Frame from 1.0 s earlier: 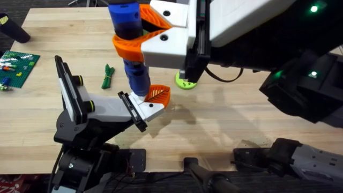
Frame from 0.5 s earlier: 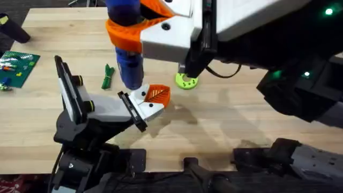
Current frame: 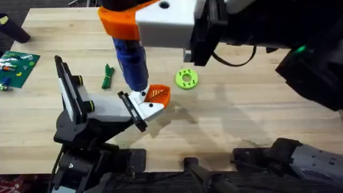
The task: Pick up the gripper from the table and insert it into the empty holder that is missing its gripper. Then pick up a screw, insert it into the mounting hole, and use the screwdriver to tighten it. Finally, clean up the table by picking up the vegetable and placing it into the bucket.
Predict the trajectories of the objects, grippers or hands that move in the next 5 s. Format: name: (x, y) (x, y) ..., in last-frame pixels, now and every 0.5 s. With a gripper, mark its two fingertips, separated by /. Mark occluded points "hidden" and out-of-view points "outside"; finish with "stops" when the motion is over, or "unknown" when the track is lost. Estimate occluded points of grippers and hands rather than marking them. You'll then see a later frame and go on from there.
blue electric screwdriver: (125, 31) (124, 36) (124, 38) (124, 40) (125, 39) (125, 39) (125, 39) (124, 41) (122, 44) (121, 44) (116, 38)
robot's right gripper: outside (104, 12)/(104, 11) (105, 19)/(105, 18) (105, 20)/(105, 19) (104, 22)/(105, 21) (107, 21)/(107, 19) (108, 22)/(108, 21) (106, 22)/(106, 21) (104, 31)/(104, 30) (103, 32)/(103, 31) (95, 22)/(95, 20)

